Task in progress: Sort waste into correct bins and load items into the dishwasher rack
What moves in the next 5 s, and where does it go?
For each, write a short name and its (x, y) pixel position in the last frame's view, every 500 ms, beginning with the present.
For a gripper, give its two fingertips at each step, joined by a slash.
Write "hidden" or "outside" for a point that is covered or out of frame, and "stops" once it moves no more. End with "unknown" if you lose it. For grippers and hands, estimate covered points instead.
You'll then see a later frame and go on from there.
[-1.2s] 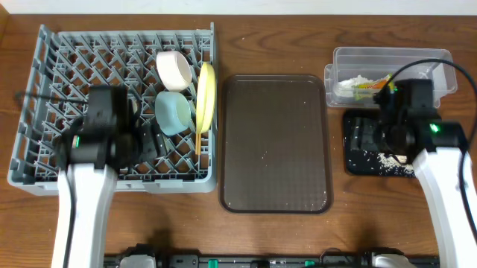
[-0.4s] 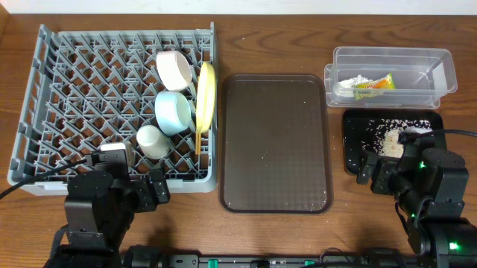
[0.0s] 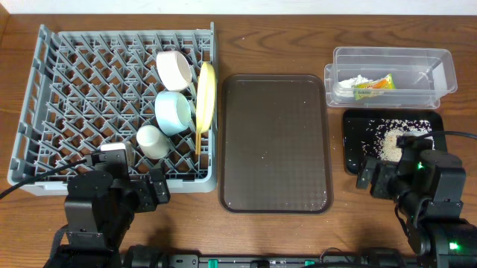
robot's left gripper: (119, 168)/(162, 164) (119, 168)/(162, 164) (119, 168)/(162, 164) (119, 168)/(162, 164) (119, 168)/(162, 164) (119, 168)/(162, 164) (118, 169)/(162, 165) (123, 168)/(163, 163) (127, 147)/(166, 145) (134, 152)/(173, 152) (134, 152)/(173, 152)
robot's right gripper: (361, 158)/(403, 164) (365, 159)/(408, 164) (361, 149)/(403, 150) (350, 153)/(389, 153) stops

